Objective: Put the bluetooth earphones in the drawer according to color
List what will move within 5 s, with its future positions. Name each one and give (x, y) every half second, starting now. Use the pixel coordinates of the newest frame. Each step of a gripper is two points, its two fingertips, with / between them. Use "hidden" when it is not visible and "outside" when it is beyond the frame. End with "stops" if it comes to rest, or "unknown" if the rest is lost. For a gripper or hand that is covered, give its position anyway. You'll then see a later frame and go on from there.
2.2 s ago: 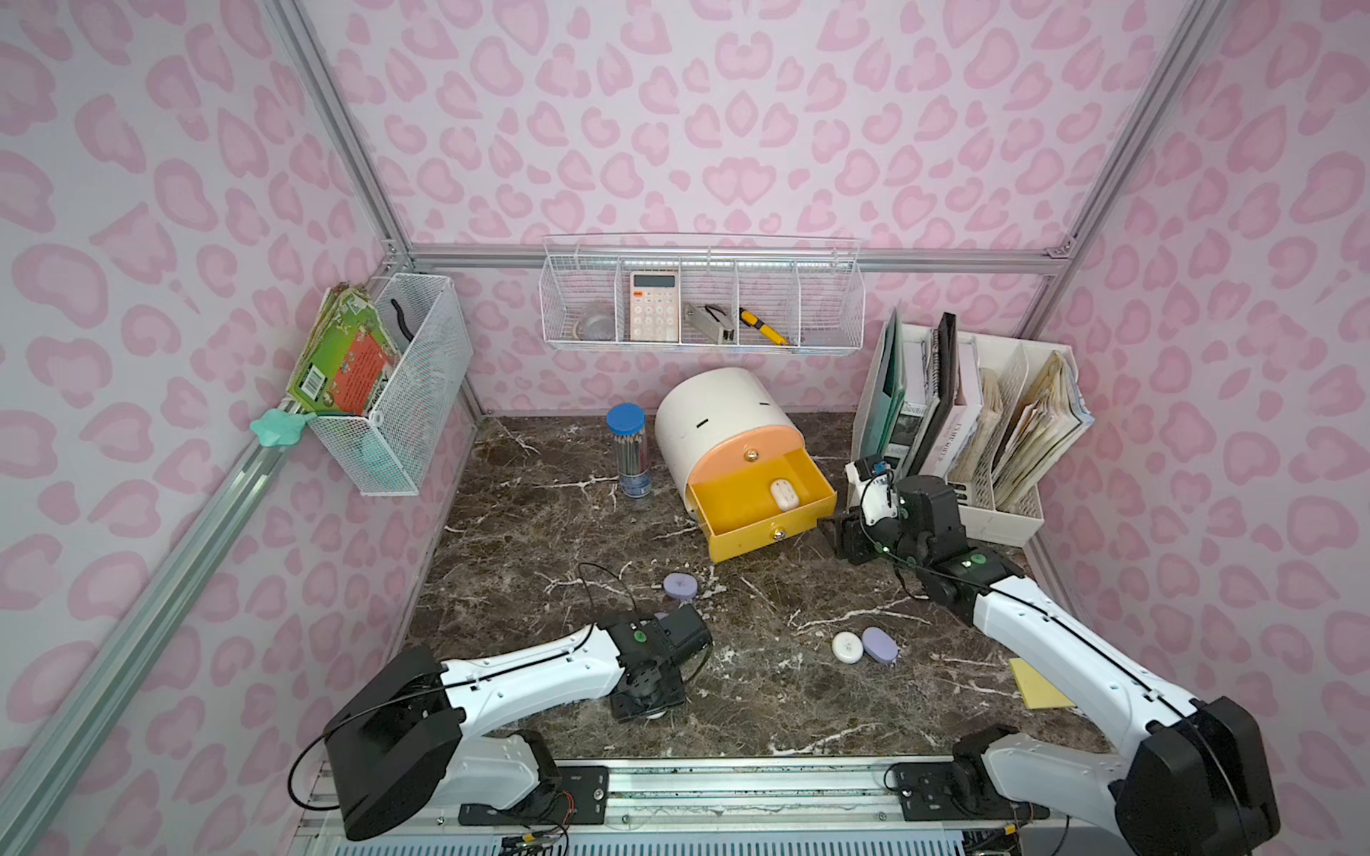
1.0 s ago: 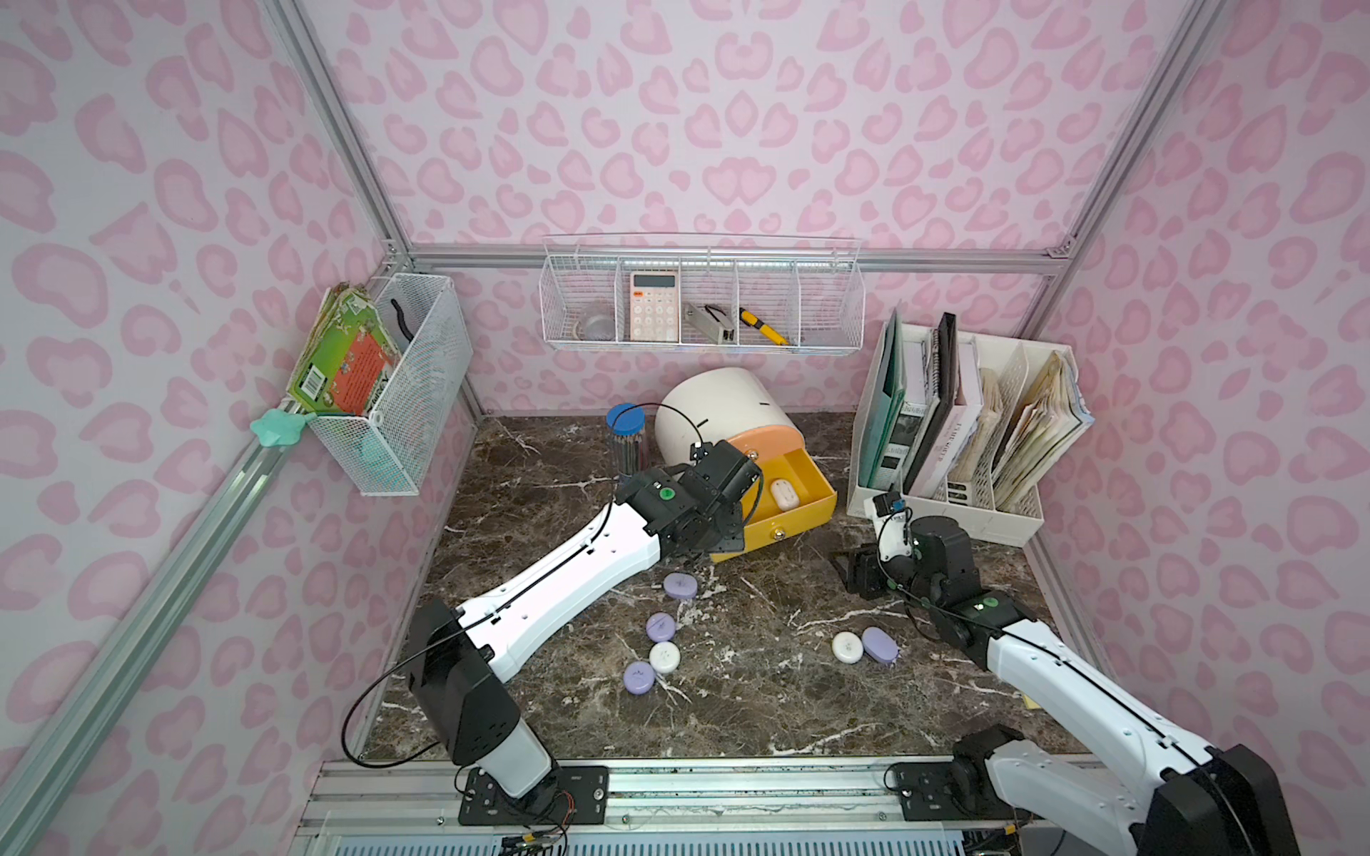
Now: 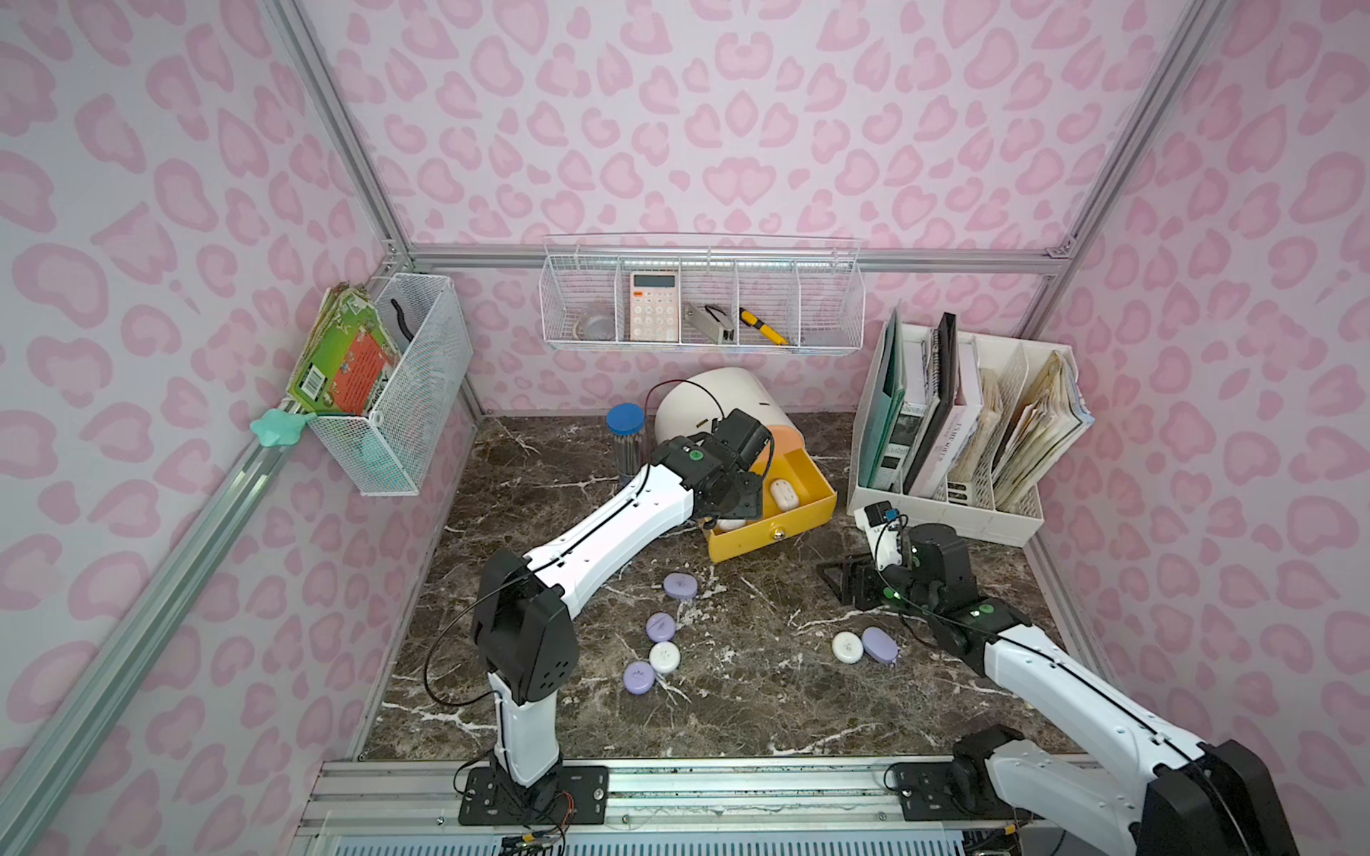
white round earphone case: (664, 657) (664, 657) (664, 657) (664, 657) (664, 657) hidden hidden (681, 606) (729, 519) (766, 478) (760, 487)
robot's left gripper: (710, 502)/(752, 502) (685, 517)/(738, 514) (642, 566)/(696, 555) (602, 612)/(659, 593) (577, 632)/(635, 608) (565, 637)/(622, 609) (563, 638)/(619, 608) (562, 637)/(618, 607) (564, 636)/(621, 606) (567, 635)/(623, 606) (578, 631)/(633, 604)
robot's right gripper: (818, 568)/(845, 561) (807, 580)/(833, 568) (774, 615)/(797, 592) (724, 658)/(755, 617) (672, 684)/(701, 636) (658, 668)/(681, 636) (655, 664)/(670, 642) (669, 622)/(686, 601) (718, 523)/(738, 508) (759, 475)/(781, 467) (752, 472)/(783, 462)

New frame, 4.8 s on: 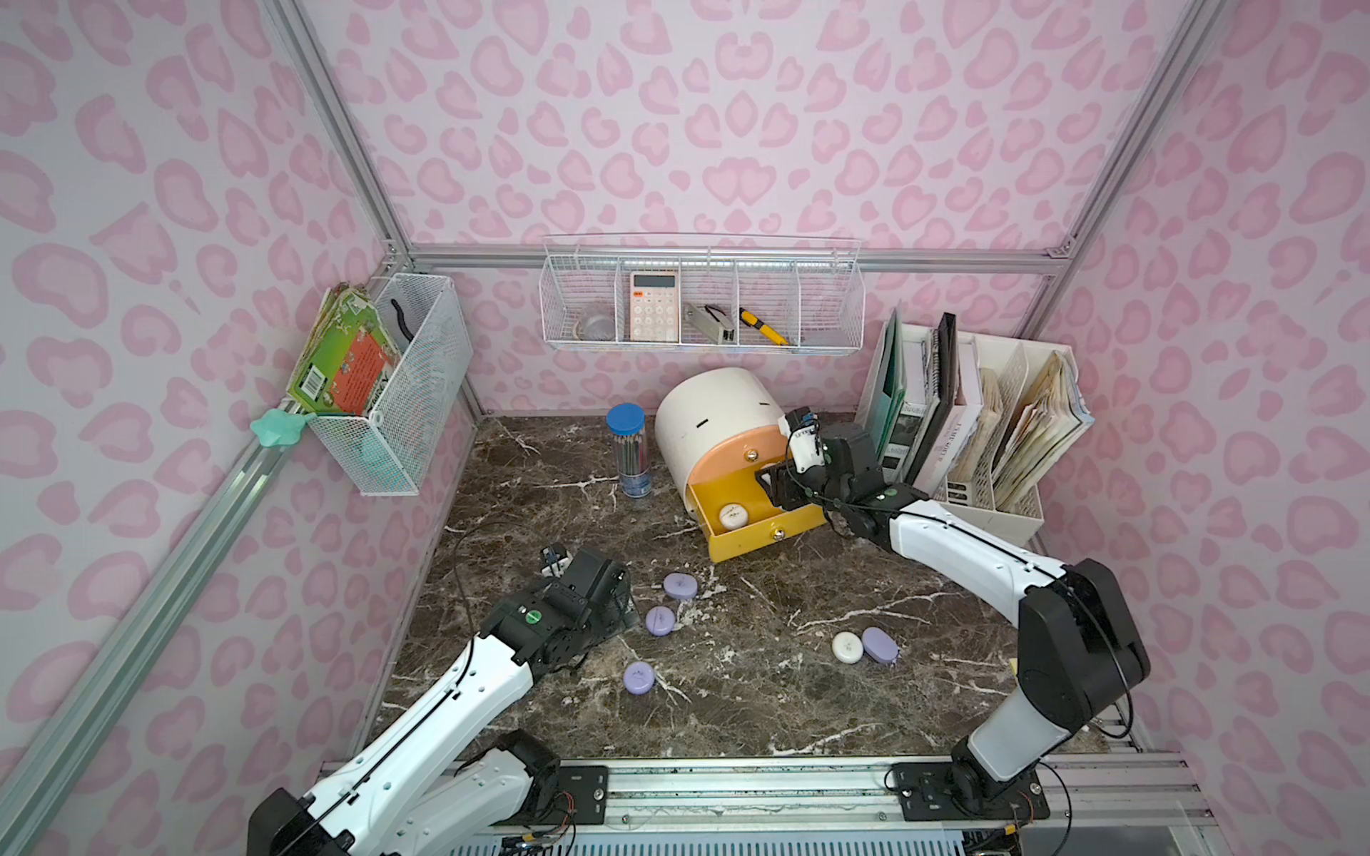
white round earphone case: (848, 646) (848, 646) (848, 646) (848, 646) (848, 646) hidden (830, 648) (814, 661) (814, 661) hidden hidden
robot's left gripper: (570, 633)/(626, 604) (592, 630)/(646, 603) (613, 630)/(665, 607) (680, 629)/(736, 623) (774, 629)/(828, 639) (806, 639)/(857, 659) (816, 631)/(851, 647) (811, 631)/(837, 642) (796, 643)/(836, 662) (797, 645)/(824, 657) (784, 614)/(814, 625)
robot's right gripper: (757, 473)/(783, 464) (757, 470)/(790, 458) (788, 518)/(822, 505) (831, 535)/(881, 531) (903, 526)/(955, 542) (912, 532)/(960, 551) (911, 533)/(957, 552) (909, 535)/(954, 553) stops

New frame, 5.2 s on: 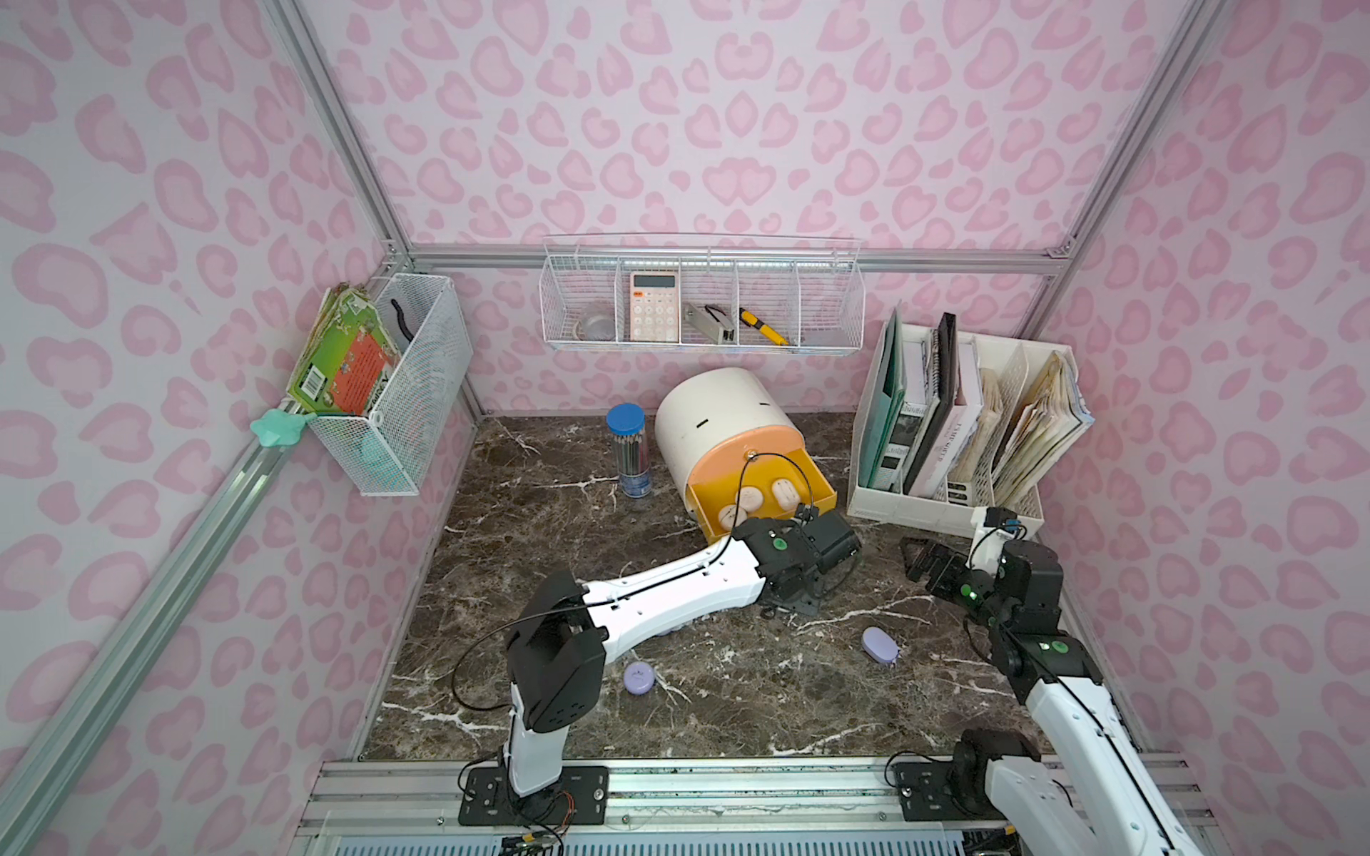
white round earphone case: (732, 516) hidden hidden (732, 516) (732, 516) (732, 515) (729, 511) (721, 496) (715, 486) hidden hidden
white round earphone case: (749, 499) hidden hidden (749, 499) (749, 499) (749, 498) (746, 492) (740, 480) (734, 471) hidden hidden
white oval earphone case: (784, 492) (784, 492) (784, 492) (784, 492) (784, 492) (783, 491) (782, 487) (774, 474) (766, 464) hidden hidden
yellow drawer: (762, 505) (762, 505) (762, 505) (762, 505) (762, 505) (762, 505) (759, 502) (753, 493) (745, 484) stops
robot's left gripper: (775, 584)/(805, 594) (740, 520)/(771, 528) (718, 484)/(748, 489) (713, 471)/(757, 478) (690, 424)/(745, 429) (669, 403)/(716, 403) (678, 409)/(719, 408) (683, 410)/(723, 408) (685, 410)/(725, 407) (689, 414)/(728, 410) (688, 422)/(727, 418)
robot's right gripper: (904, 540)/(947, 558) (900, 544)/(941, 563) (890, 552)/(928, 568) (831, 571)/(867, 571) (799, 571)/(834, 562) (787, 558)/(805, 552) (774, 528)/(786, 527) (764, 500)/(773, 500) (755, 482)/(760, 483) (753, 476)/(757, 477) (760, 495)/(766, 497)

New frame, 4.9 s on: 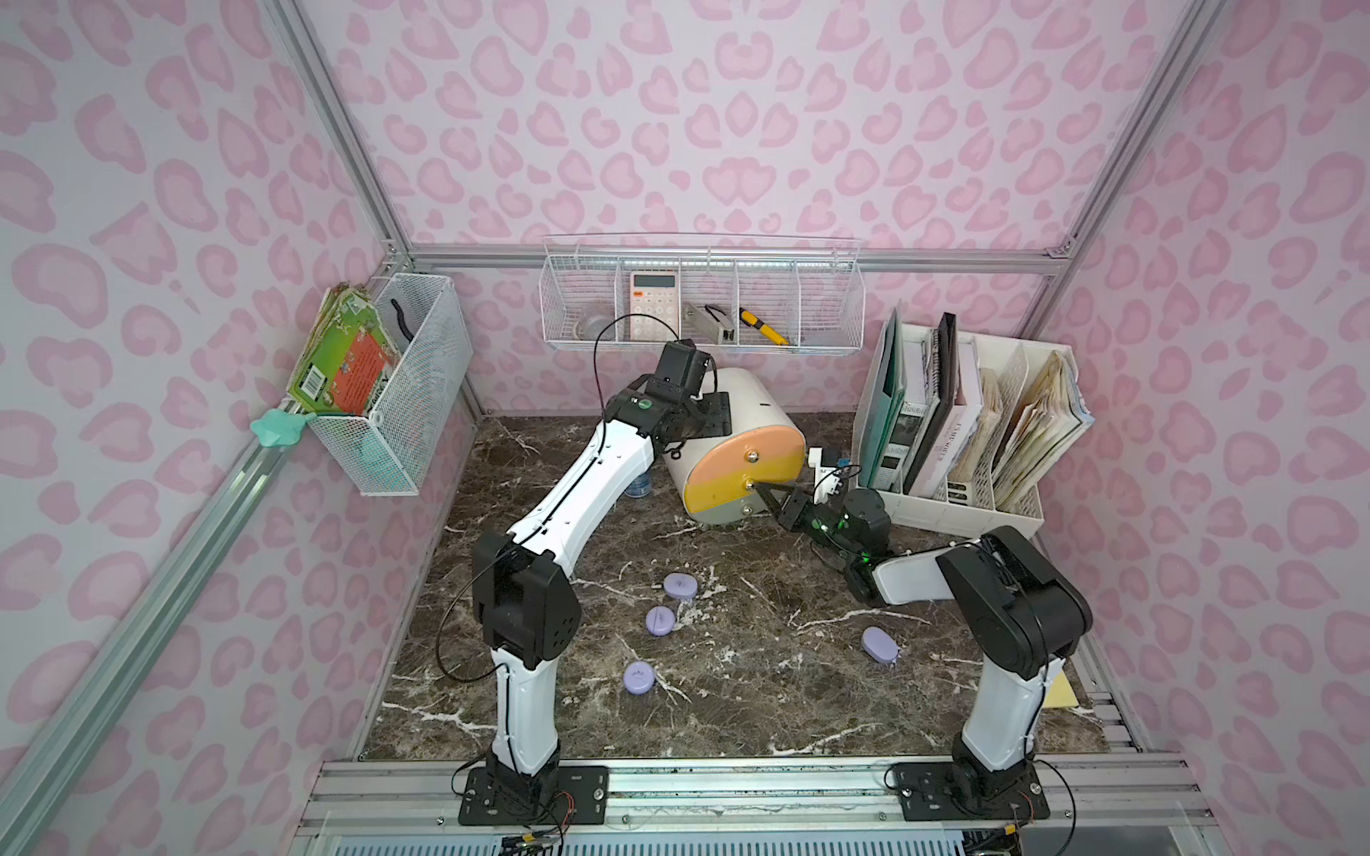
yellow drawer: (745, 481) (745, 481) (745, 481) (745, 479) (744, 476) (746, 476) (754, 479) (762, 482) (769, 482) stops
grey-green drawer: (741, 507) (741, 507) (741, 507) (741, 505) (741, 502) (743, 502) (751, 505) (758, 508) (765, 507) stops
rounded white drawer cabinet: (730, 439) (730, 439) (730, 439) (730, 437) (730, 436) (733, 436) (739, 439) (745, 443) (752, 443) stops
robot's left gripper: (689, 421)/(728, 417) (685, 424)/(726, 421) (685, 424)/(725, 420) (685, 424)/(725, 419) (685, 423)/(725, 418) (686, 426)/(726, 421) (678, 428)/(718, 423) (670, 450)/(716, 444) stops
robot's right gripper: (758, 486)/(762, 487) (756, 509)/(767, 513) (745, 504)/(754, 508) (740, 505)/(747, 510) (740, 500)/(745, 504) (748, 506)/(753, 510) (761, 540)/(762, 540) (764, 512)/(778, 522) (761, 503)/(772, 512) (765, 505)/(774, 513) (777, 500)/(785, 507)

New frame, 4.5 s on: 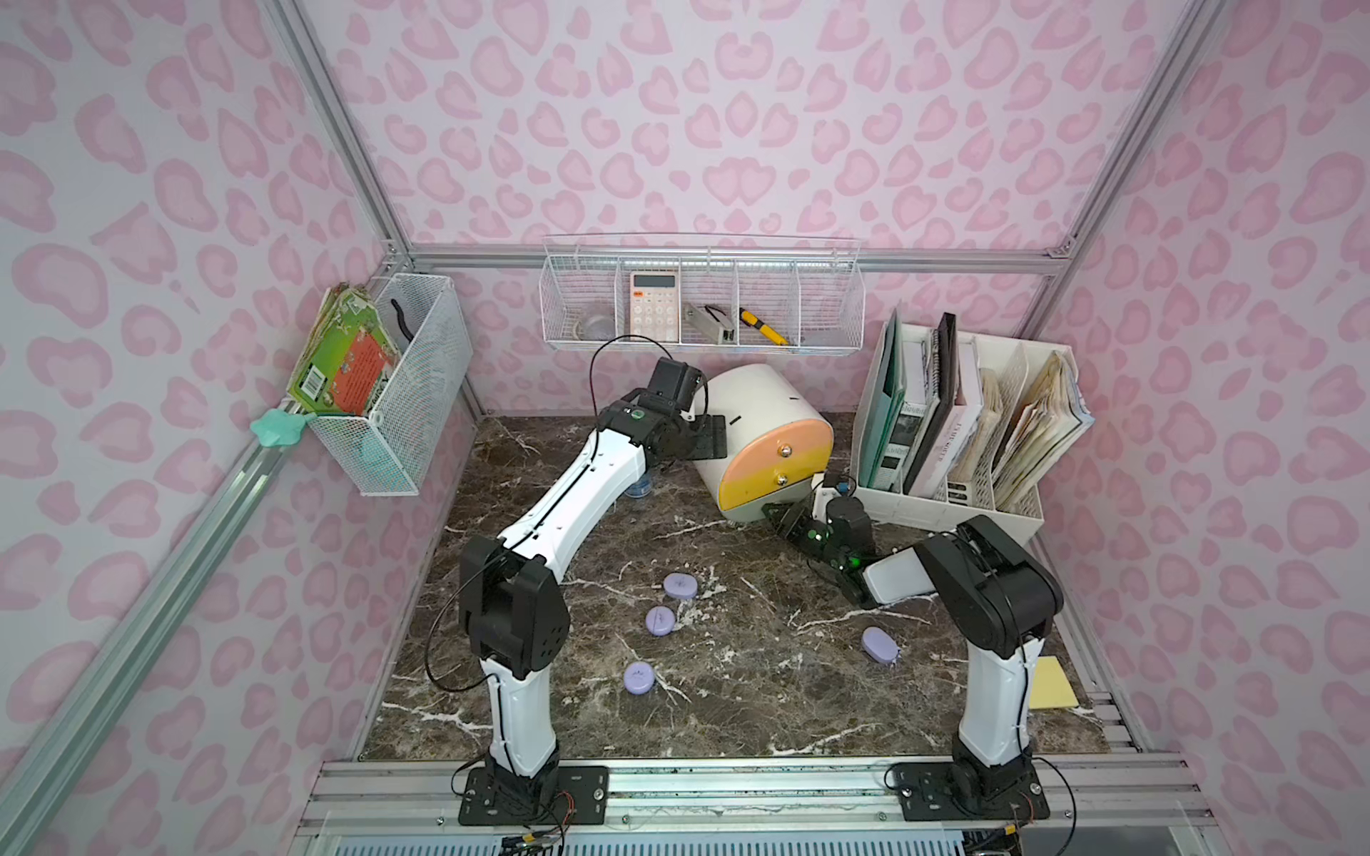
grey-green drawer: (771, 503) (772, 503) (773, 503) (773, 503) (776, 506) (783, 517) (788, 525) stops
robot's left gripper: (680, 445)/(725, 441) (676, 447)/(723, 444) (684, 449)/(731, 446) (685, 448)/(732, 446) (687, 450)/(735, 449) (690, 460)/(740, 461) (694, 469)/(744, 470) (678, 486)/(728, 485) (640, 539)/(692, 532) (615, 603)/(665, 590) (611, 622)/(661, 607)
robot's right gripper: (765, 505)/(774, 513) (777, 500)/(785, 507) (778, 501)/(784, 507) (777, 499)/(783, 505) (781, 505)/(785, 509) (789, 532)/(792, 536) (798, 554)/(802, 557) (801, 557)/(810, 564) (814, 557)/(849, 567) (859, 592)/(905, 611) (854, 615)/(894, 631)

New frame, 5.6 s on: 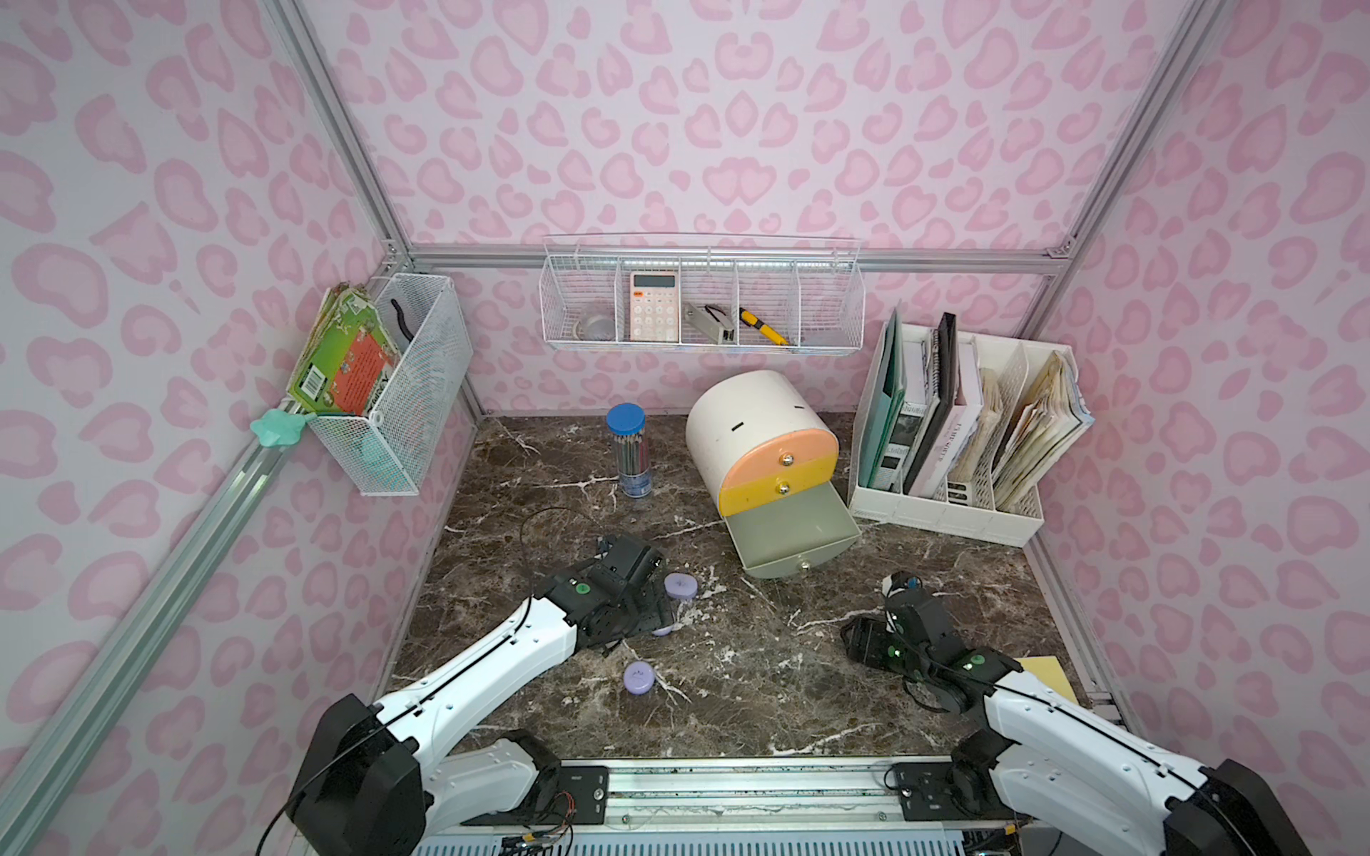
robot's left gripper: (615, 625)/(664, 609) (613, 625)/(662, 609) (606, 627)/(656, 610) (602, 630)/(652, 613) (600, 638)/(650, 620) (601, 651)/(650, 631) (604, 667)/(652, 646) (613, 677)/(660, 658) (617, 684)/(663, 669) (628, 683)/(656, 675) (629, 659)/(658, 652)
robot's right gripper: (843, 632)/(879, 642) (837, 631)/(872, 635) (836, 640)/(872, 643) (836, 640)/(857, 641) (826, 551)/(846, 553) (808, 508)/(826, 510) (798, 509)/(828, 511) (805, 505)/(841, 508) (817, 514)/(854, 517) (828, 520)/(863, 523) (834, 525)/(871, 528)

